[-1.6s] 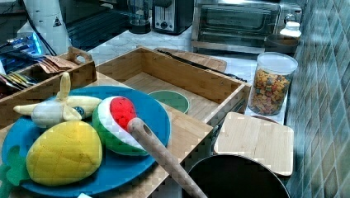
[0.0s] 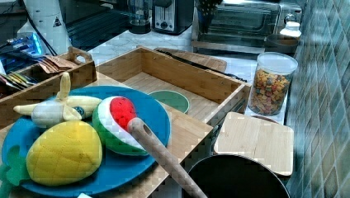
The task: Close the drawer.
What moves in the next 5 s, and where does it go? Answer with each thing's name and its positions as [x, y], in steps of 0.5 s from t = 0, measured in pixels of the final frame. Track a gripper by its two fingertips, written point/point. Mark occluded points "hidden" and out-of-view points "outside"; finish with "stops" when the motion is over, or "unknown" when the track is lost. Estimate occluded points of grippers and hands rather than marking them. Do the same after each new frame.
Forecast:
wooden drawer with black handle: [171, 90] [171, 90] [171, 90] [171, 90] [171, 90] [171, 90] [171, 90] [163, 96] [155, 102] [135, 119] [129, 124]
black robot gripper: [206, 33]/[204, 30] [211, 36]/[209, 33] [216, 39]/[213, 37] [208, 58]/[206, 55] [202, 69]/[200, 66] [202, 70]/[201, 67] [207, 73]/[206, 69] [199, 76]/[198, 73] [191, 80]/[190, 77] [172, 94]/[171, 91] [166, 100]/[165, 96]

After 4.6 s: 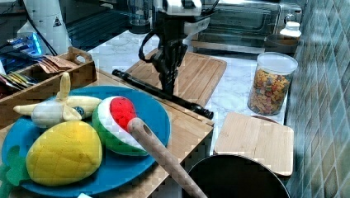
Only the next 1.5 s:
black robot gripper: [168, 97]/[167, 94] [166, 100]/[164, 97] [163, 103]/[161, 100] [161, 105]/[159, 102]

